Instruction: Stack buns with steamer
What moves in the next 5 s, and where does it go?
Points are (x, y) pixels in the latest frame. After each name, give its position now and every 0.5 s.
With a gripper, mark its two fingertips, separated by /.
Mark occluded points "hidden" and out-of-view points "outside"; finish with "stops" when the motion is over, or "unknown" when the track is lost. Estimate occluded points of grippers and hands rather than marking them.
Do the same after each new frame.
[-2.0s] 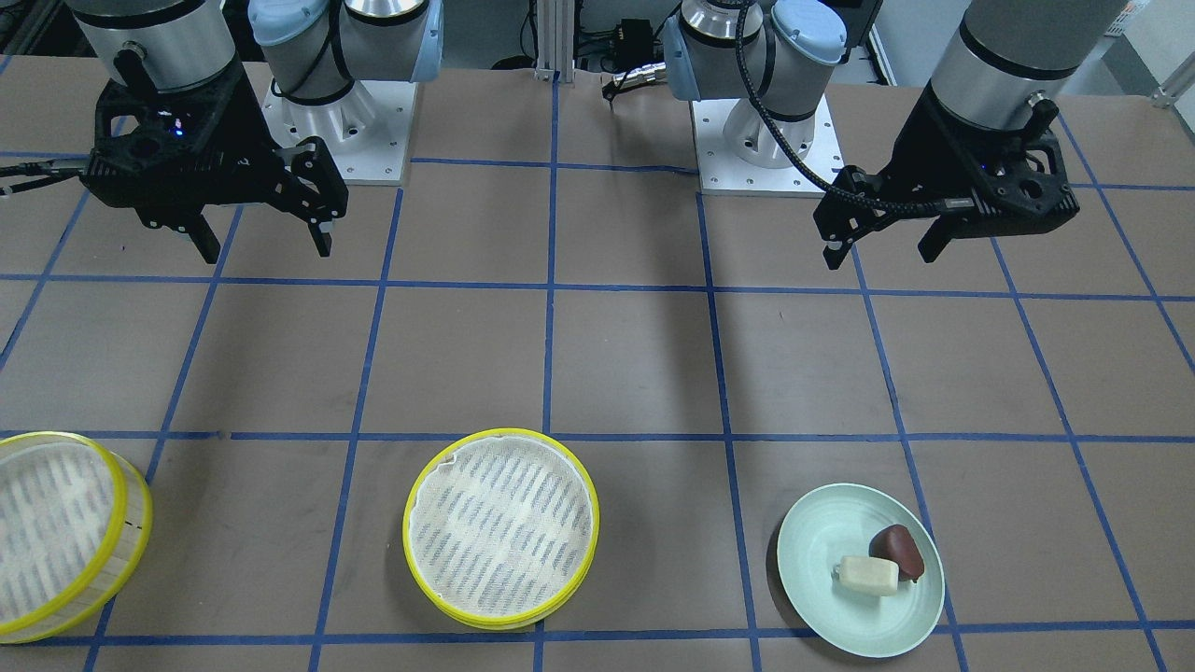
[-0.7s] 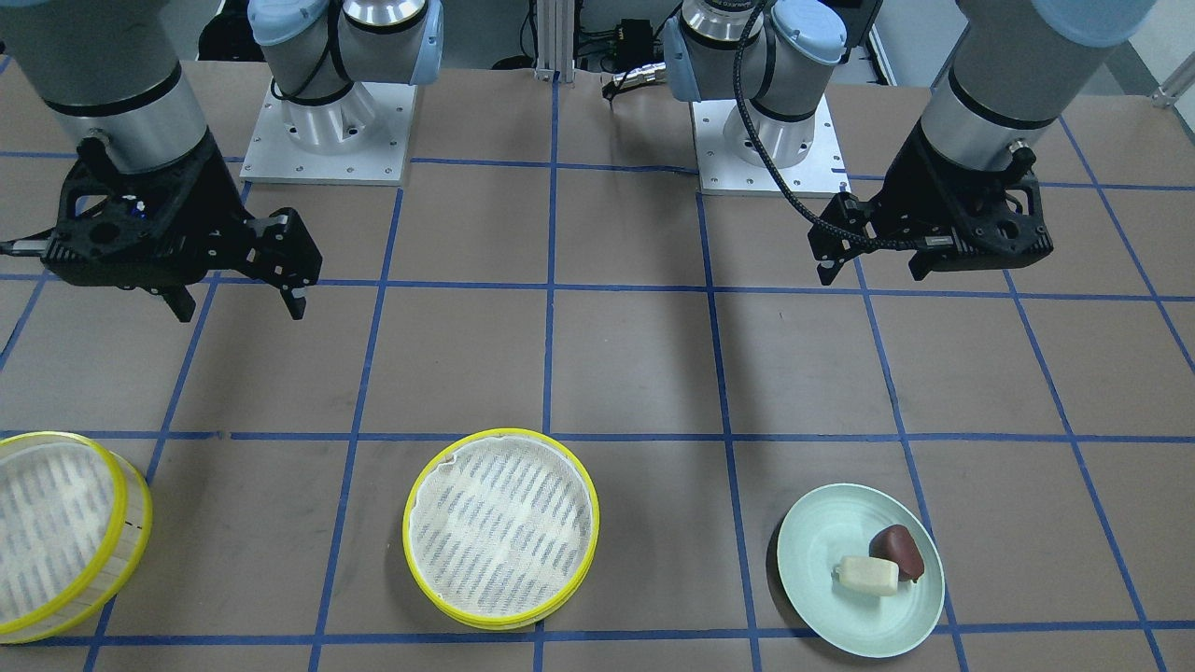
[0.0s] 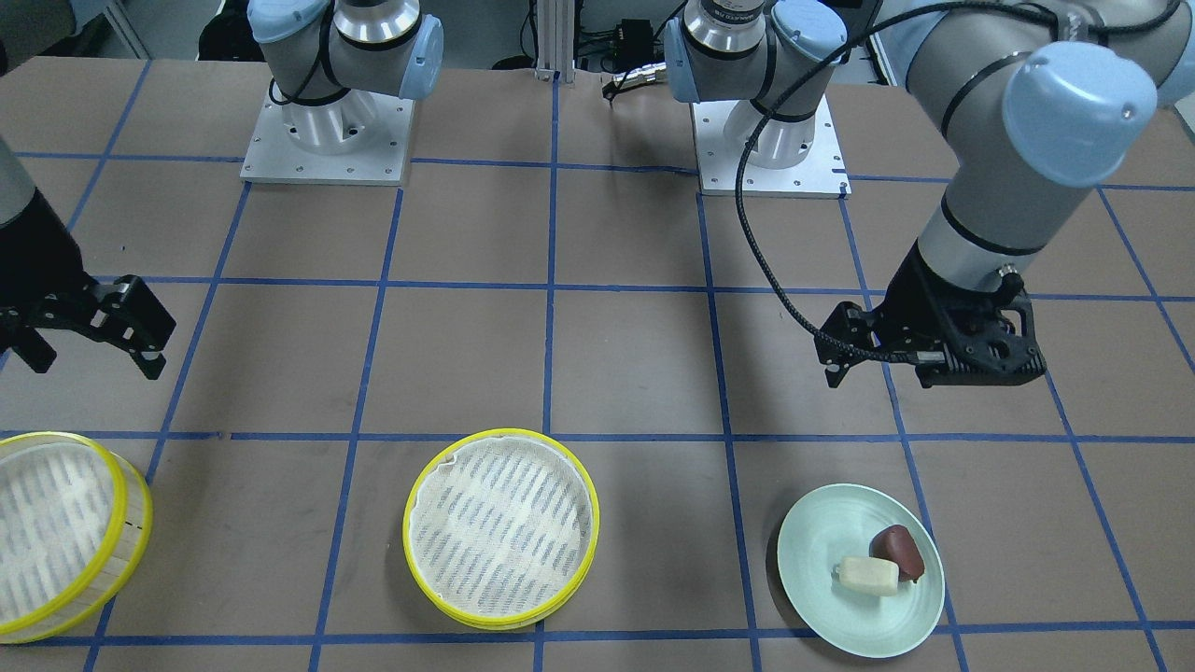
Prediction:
white bun: (868, 575) (866, 576) (865, 577) (863, 579) (863, 583) (857, 589) (832, 592) (690, 561) (618, 529) (547, 498) (546, 497)
yellow-rimmed steamer tier: (37, 536) (37, 536) (37, 536) (37, 536) (37, 536) (37, 536) (37, 536) (36, 533) (31, 523) (26, 513) (42, 504)
robot's left gripper: (916, 382)/(832, 382) (934, 474)/(854, 471) (917, 544)/(841, 534) (892, 569)/(828, 558) (863, 572)/(851, 570) (882, 581)/(872, 580) (830, 578)/(823, 578) (667, 540)/(660, 541) (558, 493)/(551, 494) (547, 482)/(535, 485) (581, 476)/(525, 491)
robot's right gripper: (157, 371)/(55, 366) (64, 408)/outside outside outside outside outside outside outside outside outside outside

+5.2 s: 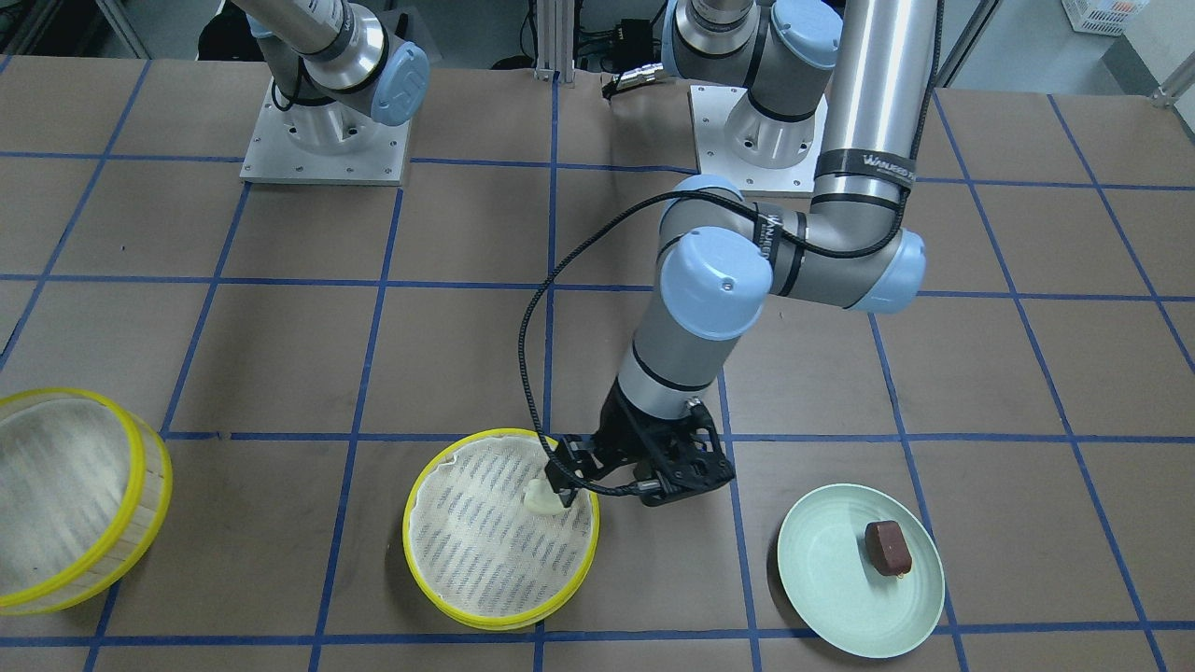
brown bun: (887, 547) (887, 547) (887, 547) (887, 547) (888, 547) (891, 549) (901, 558) (901, 564) (870, 560) (839, 555) (810, 549)
yellow-rimmed steamer tier: (49, 500) (180, 509) (310, 516) (418, 500) (488, 492) (491, 502) (492, 503) (495, 504) (503, 504) stops
robot's left gripper: (632, 481)/(563, 499) (809, 500)/(734, 512) (902, 513)/(830, 522) (903, 516)/(837, 525) (898, 520)/(841, 530) (877, 531)/(862, 533) (888, 545)/(878, 547) (884, 550)/(876, 552) (858, 544)/(851, 547) (814, 537)/(806, 541) (793, 534)/(785, 537)
robot's right gripper: outside (20, 518)/(11, 518) (209, 498)/(199, 497) (368, 468)/(359, 467) (392, 471)/(384, 470) (396, 483)/(388, 481) (400, 485)/(392, 484) (401, 484)/(393, 483) (404, 486)/(396, 485) (419, 484)/(412, 482) (426, 488)/(407, 485)

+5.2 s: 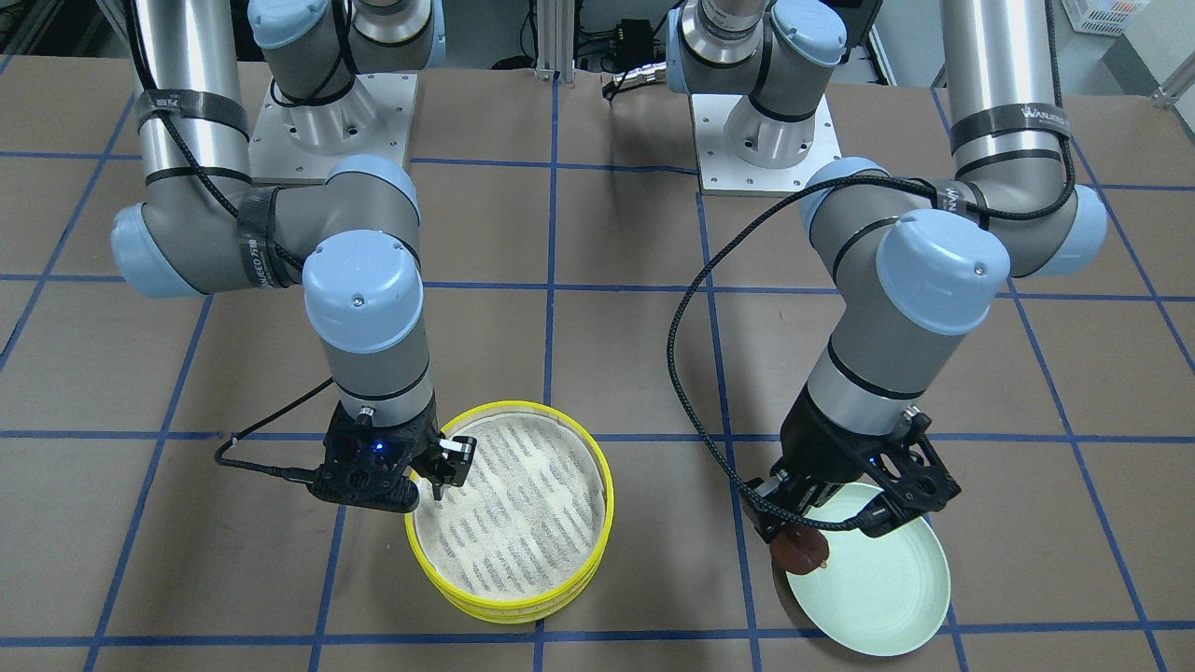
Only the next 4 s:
brown bun: (799, 547) (703, 520) (607, 494) (560, 488) stops
robot's left gripper: (769, 533)/(761, 537) (657, 509)/(650, 514) (549, 475)/(542, 480) (542, 466)/(517, 479) (604, 471)/(539, 502) (709, 485)/(638, 511) (880, 464)/(804, 483) (969, 380)/(888, 399) (998, 324)/(910, 339)
robot's right gripper: (433, 489)/(396, 484) (416, 432)/(329, 422) (382, 273)/(287, 260) (370, 216)/(273, 201) (359, 221)/(262, 206) (335, 233)/(235, 219) (326, 236)/(223, 228) stops

